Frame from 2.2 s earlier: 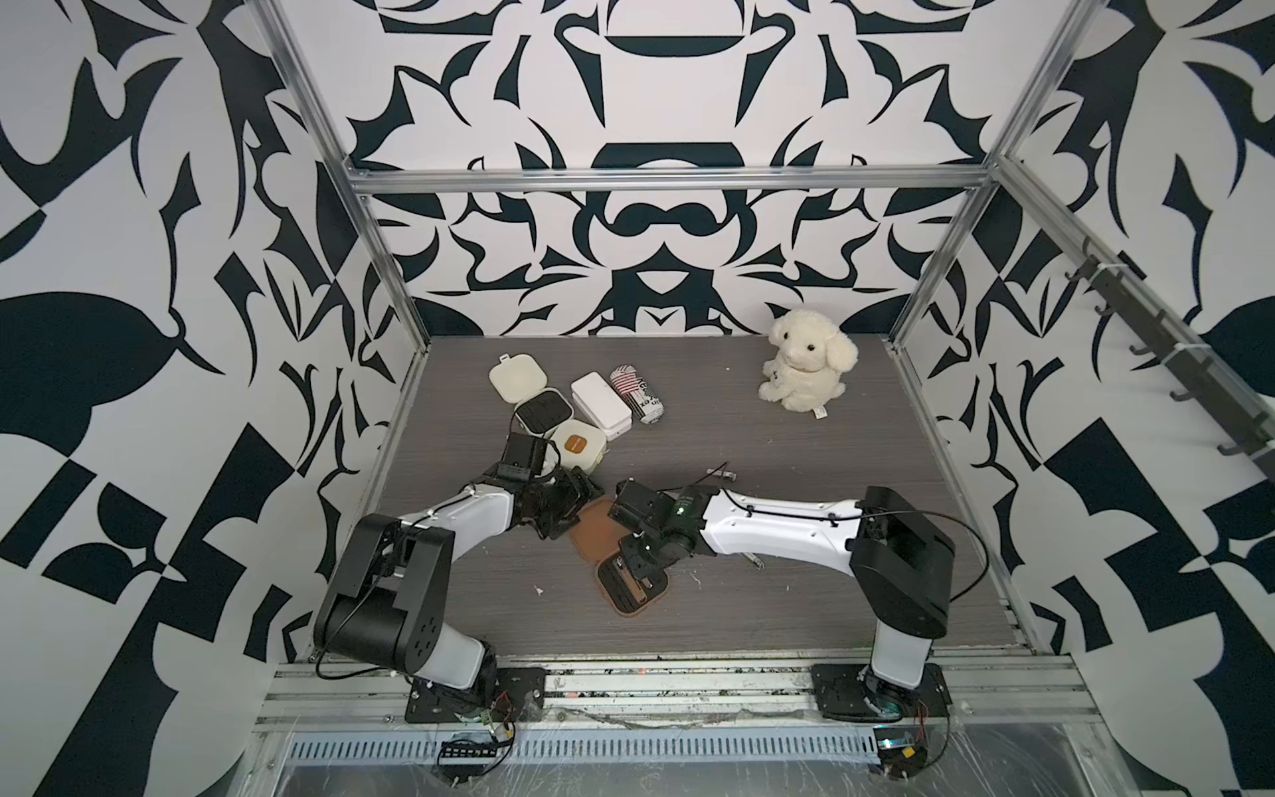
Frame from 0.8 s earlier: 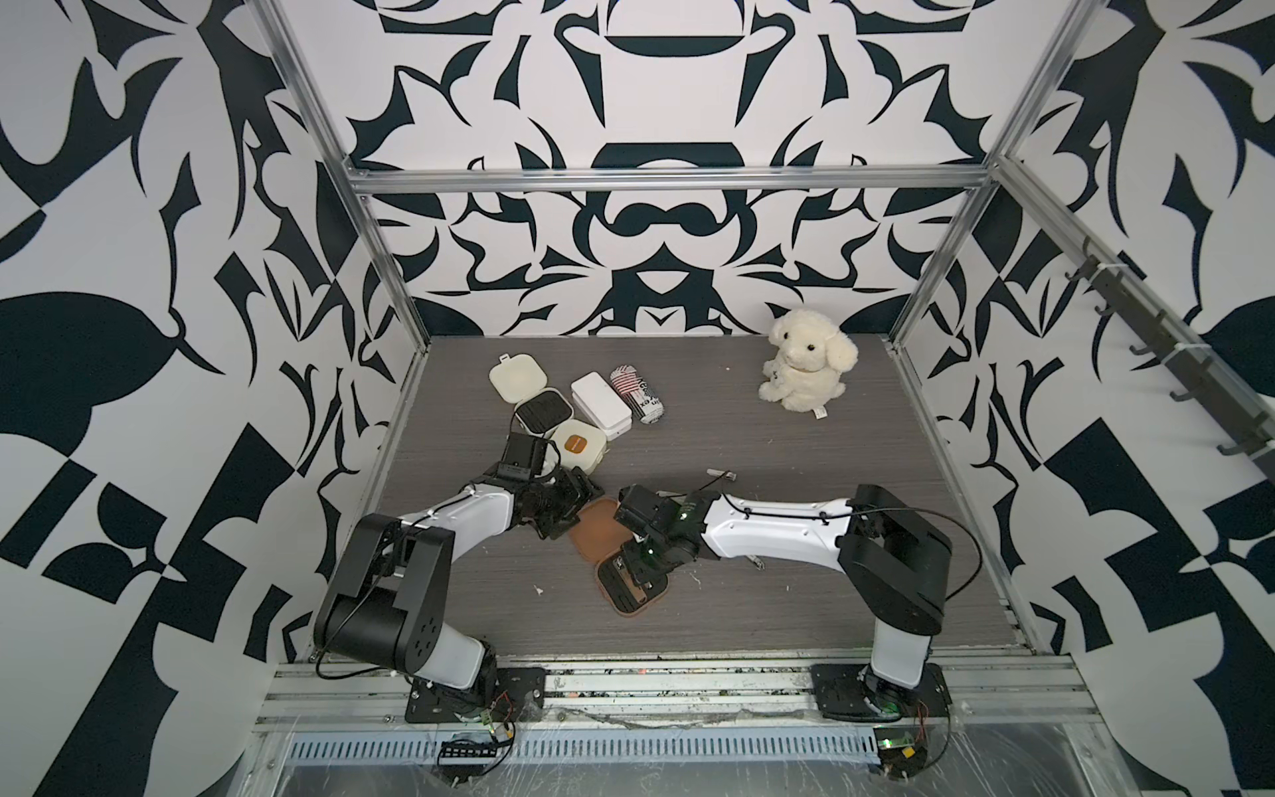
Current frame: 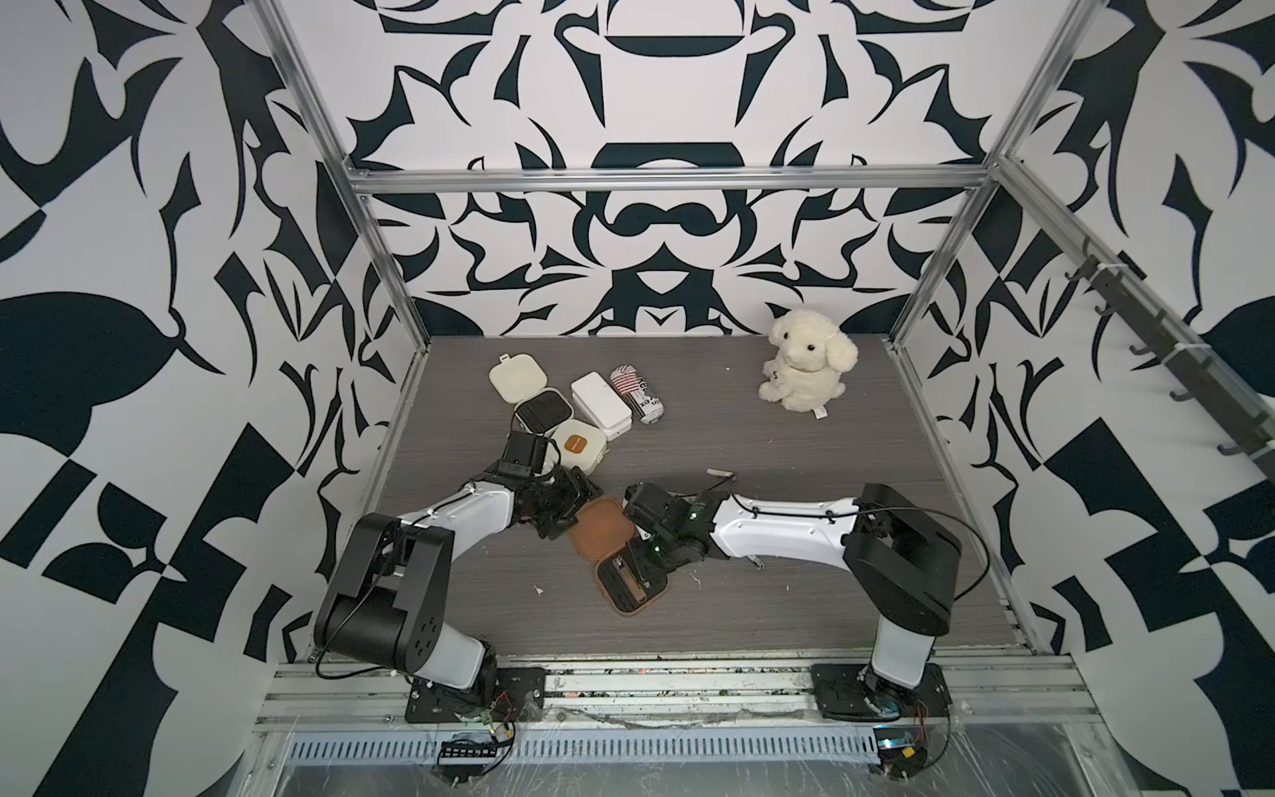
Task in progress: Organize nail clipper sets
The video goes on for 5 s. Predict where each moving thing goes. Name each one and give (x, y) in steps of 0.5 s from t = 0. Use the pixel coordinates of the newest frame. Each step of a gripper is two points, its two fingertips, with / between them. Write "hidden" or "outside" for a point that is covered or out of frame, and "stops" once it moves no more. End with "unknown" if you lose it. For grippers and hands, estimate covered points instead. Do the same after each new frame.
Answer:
thin copper manicure tool: hidden hidden (771, 546) (771, 546) (771, 546) (771, 546) (771, 546) (770, 545) (759, 540) (711, 541) (652, 558)
robot's left gripper: (576, 519)/(601, 492) (575, 520)/(600, 493) (576, 520)/(601, 493) (583, 490)/(609, 462) (586, 485)/(611, 458) (586, 490)/(611, 463) (583, 494)/(608, 467) (583, 497)/(608, 470) (584, 503)/(608, 476) (583, 515)/(606, 489) (584, 513)/(606, 487)
robot's right gripper: (637, 564)/(637, 564) (638, 562)/(638, 562) (636, 538)/(647, 532) (750, 540)/(775, 541) (774, 552)/(811, 569) (768, 535)/(801, 551) (760, 527)/(777, 532) (765, 533)/(774, 535) (766, 532)/(772, 533) (695, 513)/(700, 512) (647, 541)/(652, 538)

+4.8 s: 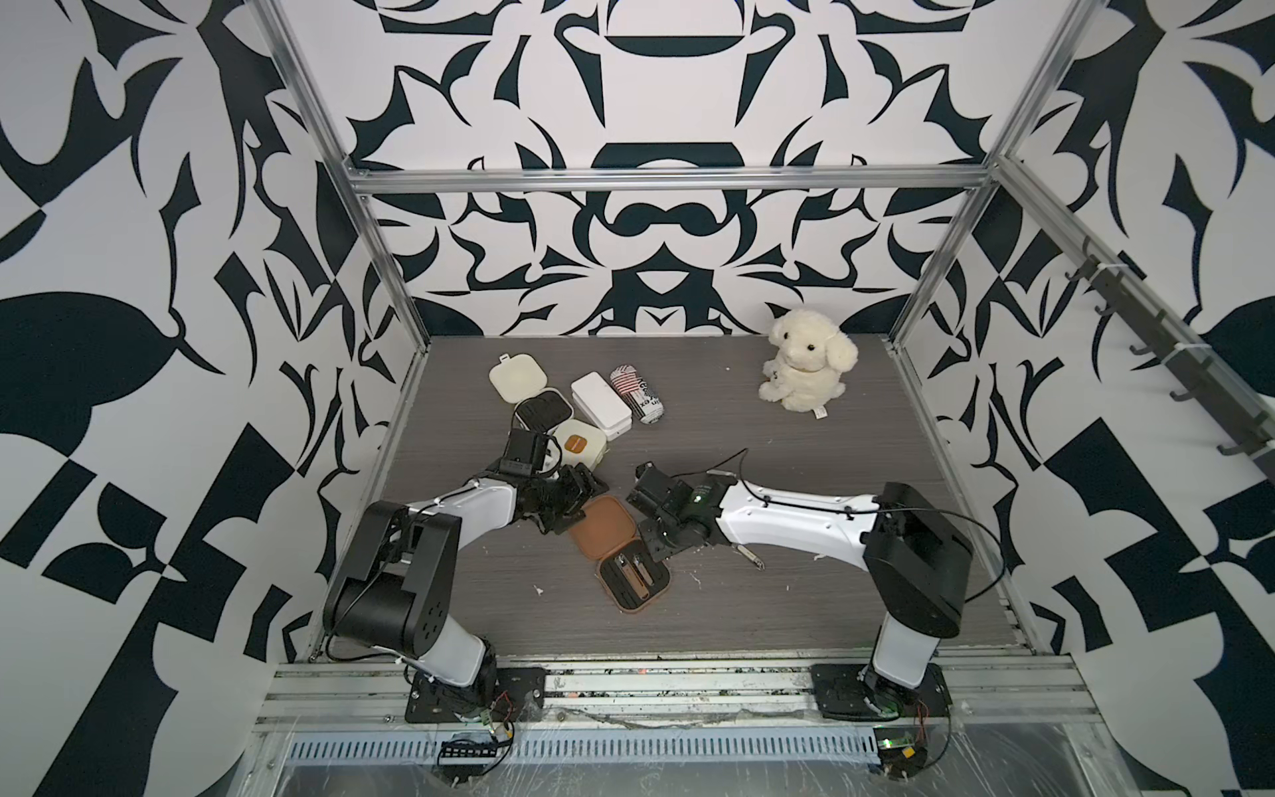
thin copper manicure tool: (659, 552) (641, 568) (637, 572) (637, 574) (637, 576) (637, 576) (637, 576) (635, 576) stops
robot's right gripper: (654, 536)/(659, 534) (640, 545)/(645, 542) (636, 549)/(641, 546) (637, 554)/(642, 551) (640, 558)/(644, 555) (643, 561)/(647, 558) (643, 560)/(648, 556) (642, 558)/(650, 553) (638, 552)/(649, 545) (635, 544)/(636, 543) (637, 549)/(637, 549)

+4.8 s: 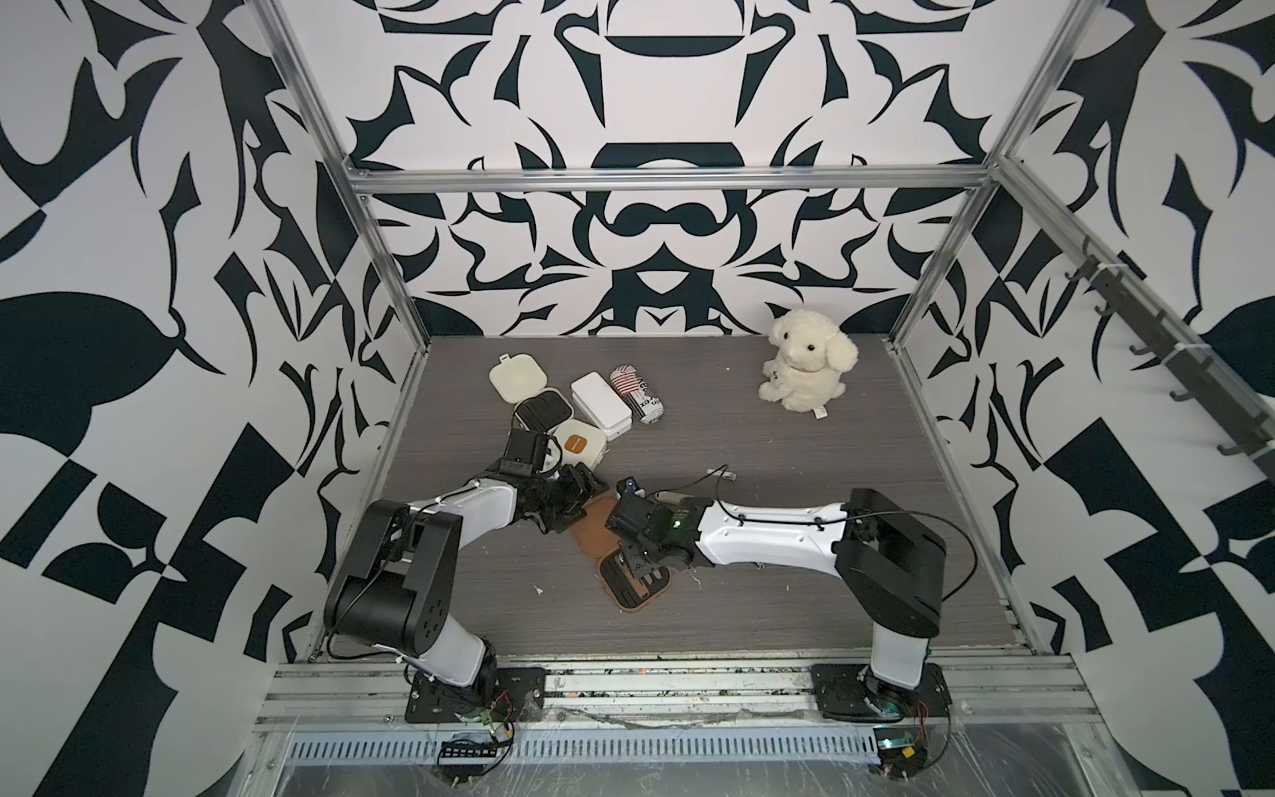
robot's left gripper: (584, 512)/(606, 487) (583, 512)/(607, 487) (562, 487)/(590, 456) (570, 514)/(591, 480) (582, 505)/(596, 474) (607, 499)/(621, 473) (626, 515)/(640, 493) (626, 518)/(641, 497) (623, 518)/(639, 496) (585, 504)/(617, 485) (585, 529)/(619, 516)
robot's right gripper: (636, 548)/(637, 547) (636, 549)/(637, 548) (642, 546)/(656, 538) (660, 600)/(677, 591) (661, 589)/(677, 583) (661, 558)/(676, 555) (666, 518)/(679, 518) (654, 527)/(663, 528) (645, 536)/(654, 538) (642, 536)/(652, 539) (633, 532)/(644, 535)

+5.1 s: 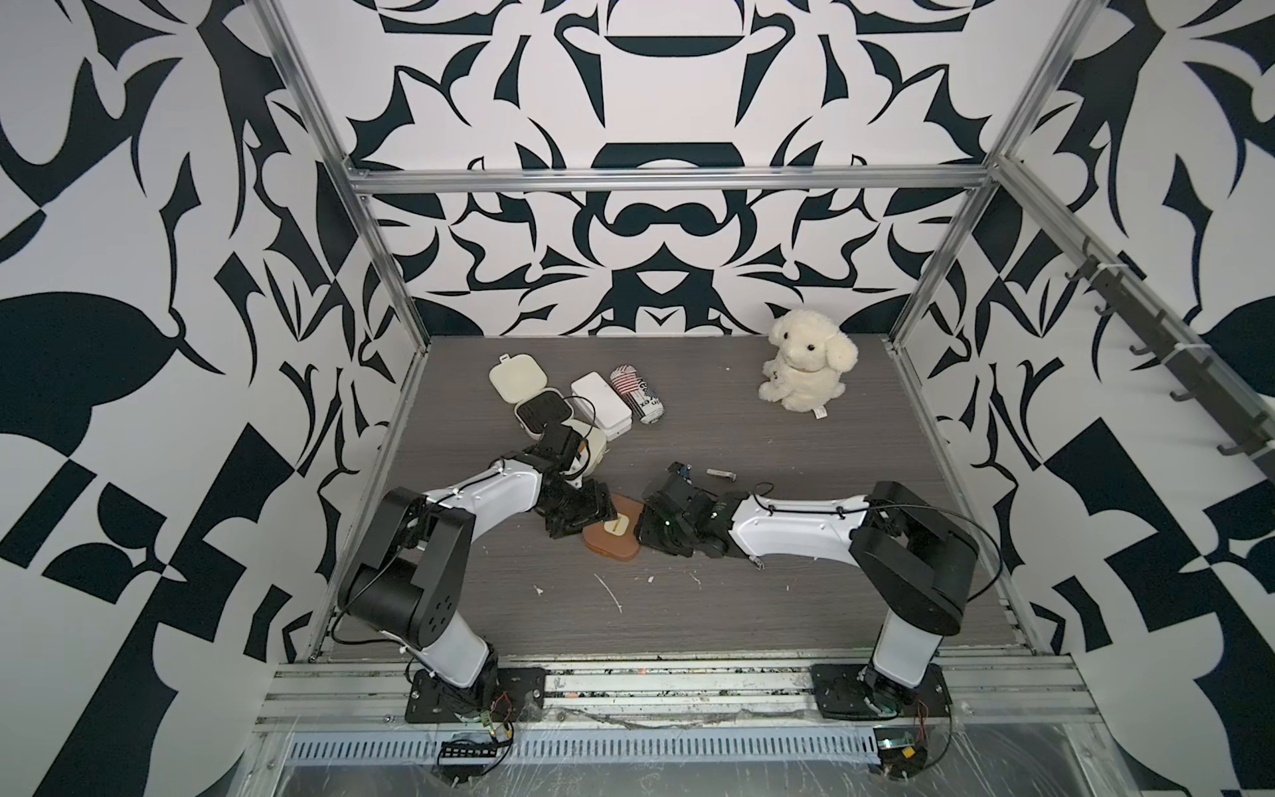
brown manicure case: (614, 528) (614, 515) (611, 516) (608, 519) (589, 519) (541, 529) (500, 542) stops
robot's left gripper: (586, 529)/(618, 518) (587, 531)/(616, 520) (584, 534)/(616, 521) (536, 506)/(577, 483) (512, 483)/(551, 452) (486, 460)/(518, 428) (489, 413)/(509, 395) (514, 425)/(532, 412) (516, 430)/(528, 422) (520, 423)/(523, 422) (507, 429)/(509, 428)
robot's right gripper: (633, 532)/(644, 535) (628, 509)/(639, 513) (624, 504)/(636, 509) (632, 519)/(648, 520) (603, 520)/(619, 519) (522, 533)/(535, 533) (562, 514)/(576, 514) (650, 514)/(665, 513) (667, 519)/(682, 519) (670, 524)/(685, 524) (693, 515)/(711, 515)

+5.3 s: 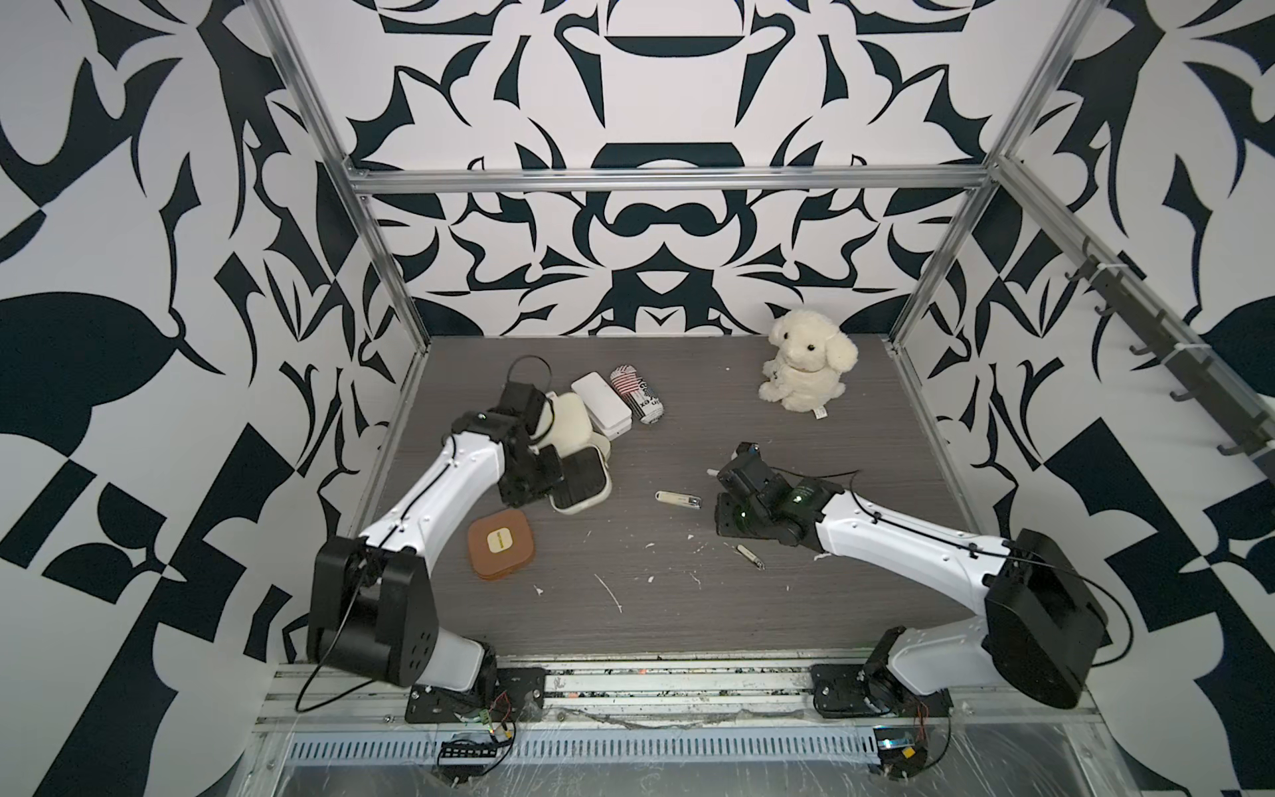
cream case with black lining: (572, 452) (586, 510) (598, 526) (605, 533) stops
large cream nail clipper: (677, 498) (677, 498) (677, 498) (677, 498) (676, 495) (675, 489) (672, 483) (672, 492) (666, 509) (668, 519) (672, 524)
robot's left gripper: (548, 493)/(551, 492) (568, 559)/(571, 557) (587, 575)/(590, 573) (570, 596)/(599, 573) (566, 553)/(601, 527) (561, 546)/(596, 521) (556, 552)/(590, 527) (564, 557)/(595, 534) (571, 558)/(599, 538) (597, 564)/(623, 545) (577, 564)/(607, 541)
robot's right gripper: (713, 515)/(734, 514) (711, 532)/(729, 531) (691, 531)/(708, 530) (672, 520)/(688, 518) (672, 503)/(690, 503) (662, 481)/(683, 483) (658, 467)/(676, 465) (661, 476)/(669, 474) (660, 502)/(668, 499) stops

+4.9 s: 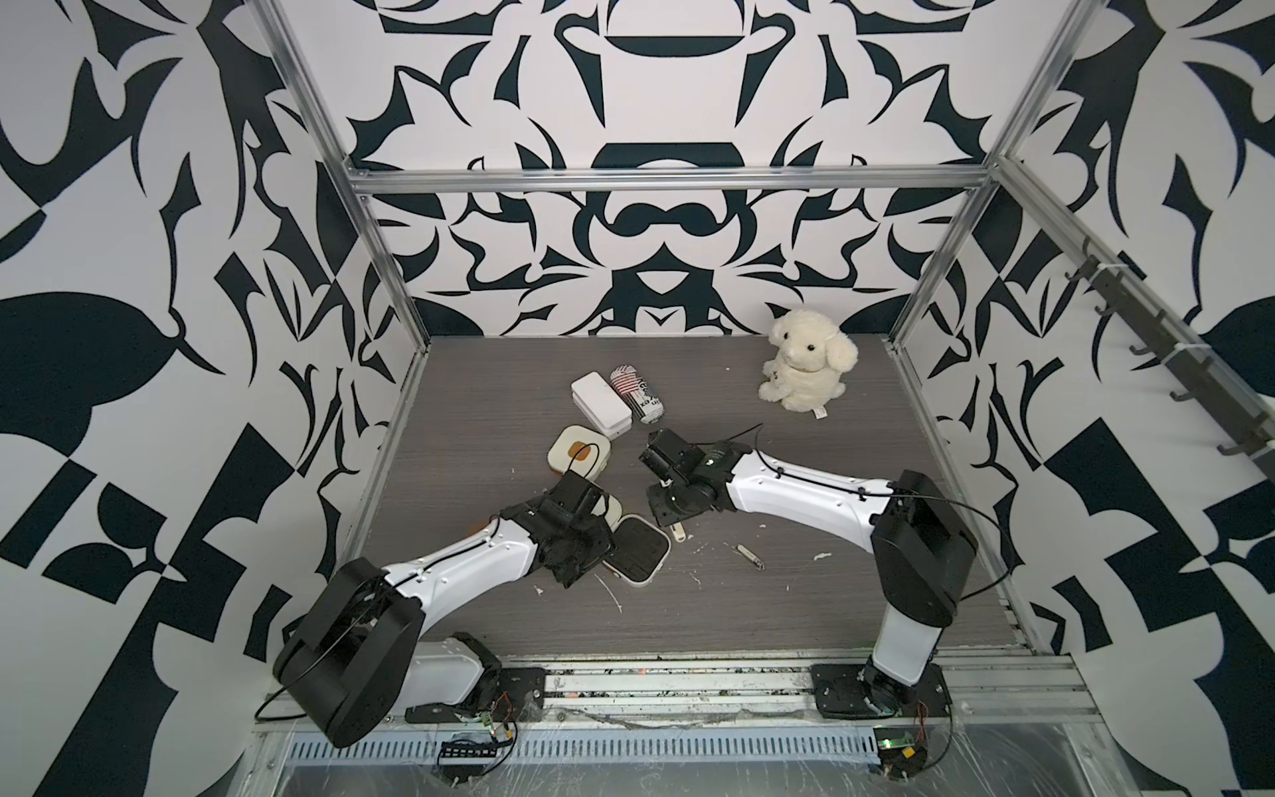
cream case with black lining: (614, 532) (614, 532) (602, 540) (592, 550) stops
large cream nail clipper: (673, 524) (665, 522) (647, 540) (637, 554) (646, 547) (654, 540) (649, 546) (641, 553) (620, 560) stops
robot's left gripper: (586, 566)/(615, 545) (554, 555)/(584, 528) (553, 523)/(583, 496) (560, 525)/(589, 501) (559, 559)/(589, 531) (573, 564)/(603, 537) (584, 508)/(604, 490) (586, 524)/(605, 506) (585, 525)/(605, 505) stops
robot's right gripper: (657, 507)/(666, 503) (648, 509)/(656, 504) (628, 530)/(635, 524) (618, 544)/(625, 537) (644, 533)/(652, 527) (649, 512)/(657, 507) (631, 529)/(638, 523) (620, 543)/(627, 537) (594, 546)/(601, 539) stops

